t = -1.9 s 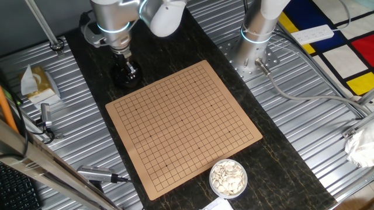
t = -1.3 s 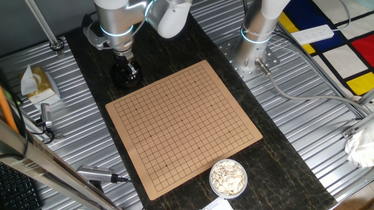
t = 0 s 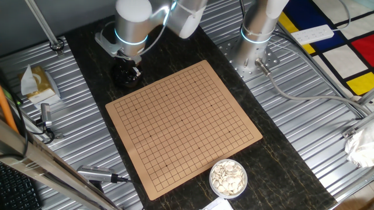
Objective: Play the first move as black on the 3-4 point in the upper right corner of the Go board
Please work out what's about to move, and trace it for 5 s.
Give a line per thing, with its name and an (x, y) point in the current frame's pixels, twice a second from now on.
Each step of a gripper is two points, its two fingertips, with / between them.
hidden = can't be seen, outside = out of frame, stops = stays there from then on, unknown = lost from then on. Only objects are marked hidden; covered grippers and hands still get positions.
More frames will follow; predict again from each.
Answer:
gripper: (129, 78)/(126, 75) (128, 78)/(125, 74) (128, 75)/(124, 72) (128, 72)/(124, 69) stops

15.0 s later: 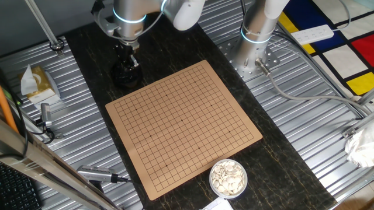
black Go stone: (129, 69) (129, 70) (127, 71) (124, 75) (122, 81) (121, 90) (120, 96) stops
gripper: (126, 71)/(125, 70) (124, 69)/(123, 69) (120, 71)/(120, 70) (120, 74)/(119, 73) (118, 84)/(117, 84) (118, 92)/(118, 91) (119, 96)/(119, 95) stops

